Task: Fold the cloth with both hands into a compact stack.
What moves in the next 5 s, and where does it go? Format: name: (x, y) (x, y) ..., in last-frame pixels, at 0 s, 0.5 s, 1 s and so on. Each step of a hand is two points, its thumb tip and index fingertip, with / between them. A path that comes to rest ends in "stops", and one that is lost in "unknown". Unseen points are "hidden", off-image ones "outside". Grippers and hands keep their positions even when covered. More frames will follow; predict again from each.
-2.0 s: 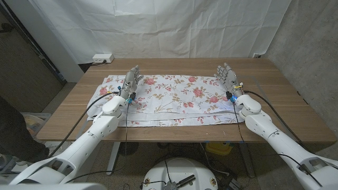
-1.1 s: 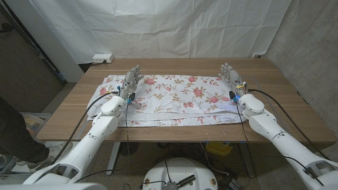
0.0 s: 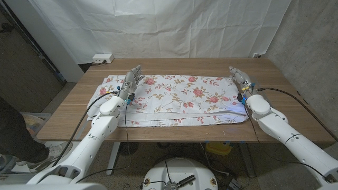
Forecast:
right robot hand: (230, 67)/(230, 69) (232, 70)/(233, 72) (236, 73)/(237, 75) (238, 77)/(240, 80) (239, 79)/(241, 85) (239, 80)/(239, 87) (237, 82)/(235, 89) (234, 83)/(232, 90) (229, 85)/(229, 90) (226, 85)/(228, 88) (229, 80)/(231, 83)

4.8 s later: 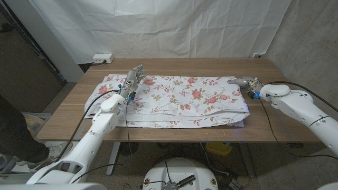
white floral cloth: (167, 101) (172, 100) (179, 98) (182, 97) (183, 96) (184, 95) (185, 95) (185, 95) (185, 94) (186, 91) (187, 88)
left robot hand: (135, 68)/(142, 65) (134, 68)/(142, 64) (133, 67)/(142, 63) (127, 70)/(137, 66) (121, 75)/(126, 73) (119, 81)/(123, 79) (122, 86)/(123, 84) (126, 88)/(124, 88) (128, 89)/(125, 88) stops
right robot hand: (227, 82)/(229, 85) (231, 77)/(233, 80) (234, 71)/(237, 75) (234, 67)/(238, 70) (234, 65)/(238, 68) (236, 64)/(240, 68) (237, 64)/(241, 67) (233, 62)/(237, 64) (224, 57)/(229, 58) (213, 50)/(219, 51) (206, 44)/(213, 44)

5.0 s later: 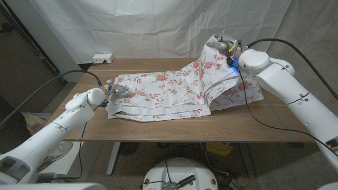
white floral cloth: (187, 88) (187, 88) (185, 86) (182, 85) (178, 84) (176, 82) (174, 81) (171, 80) (168, 80) (164, 82) (160, 85)
right robot hand: (206, 44)/(213, 44) (198, 44)/(204, 43) (190, 43)/(197, 42) (183, 42)/(189, 41) (177, 39)/(184, 37) (173, 32)/(181, 30) (170, 25)/(177, 23) (165, 19)/(173, 17) (155, 24)/(163, 22) (146, 33)/(154, 31) (140, 42)/(147, 39)

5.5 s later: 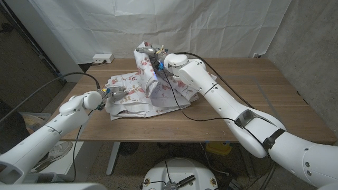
white floral cloth: (155, 88) (151, 89) (148, 90) (144, 89) (141, 88) (138, 88) (139, 88) (139, 88) stops
left robot hand: (127, 93)/(125, 88) (127, 92)/(126, 87) (127, 92)/(126, 87) (127, 92)/(126, 87) (127, 92)/(125, 87) (122, 89)/(121, 83) (110, 77)/(108, 71) (100, 69)/(93, 61) (85, 60)/(74, 51) (70, 50)/(54, 40) (72, 51)/(56, 40)
right robot hand: (136, 50)/(143, 48) (128, 56)/(135, 55) (121, 60)/(127, 59) (115, 56)/(122, 56) (112, 49)/(117, 52) (115, 41)/(116, 49) (119, 38)/(119, 49) (120, 39)/(120, 50) (118, 43)/(117, 56) (115, 48)/(114, 62) (117, 45)/(115, 53)

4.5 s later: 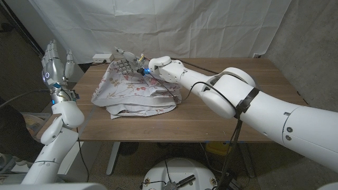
left robot hand: (70, 50)/(54, 40) (72, 51)/(56, 40) (73, 51)/(59, 40) (78, 49)/(64, 39) (79, 48)/(67, 37) (81, 47)/(69, 37) (83, 47)/(71, 36) (83, 46)/(72, 35) (84, 45)/(73, 35) (86, 45)/(75, 35) (86, 46)/(76, 36)
right robot hand: (115, 48)/(114, 62) (117, 45)/(115, 53) (119, 43)/(117, 45) (126, 45)/(125, 40) (135, 54)/(136, 45) (145, 63)/(148, 51) (155, 71)/(159, 57) (158, 78)/(164, 64) (161, 83)/(166, 70) (164, 80)/(167, 72) (158, 76)/(162, 71)

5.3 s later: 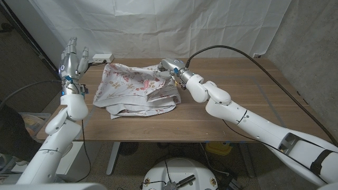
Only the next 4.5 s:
left robot hand: (86, 47)/(76, 37) (85, 47)/(75, 37) (84, 47)/(74, 37) (82, 46)/(72, 37) (78, 46)/(68, 36) (73, 45)/(63, 36) (69, 44)/(58, 35) (69, 44)/(57, 35) (71, 44)/(59, 36) (72, 43)/(61, 36)
right robot hand: (154, 73)/(158, 69) (141, 73)/(145, 69) (129, 73)/(134, 69) (121, 74)/(128, 70) (116, 74)/(124, 71) (115, 78)/(123, 77) (112, 79)/(117, 84) (110, 77)/(110, 89) (113, 84)/(110, 92) (113, 89)/(110, 90)

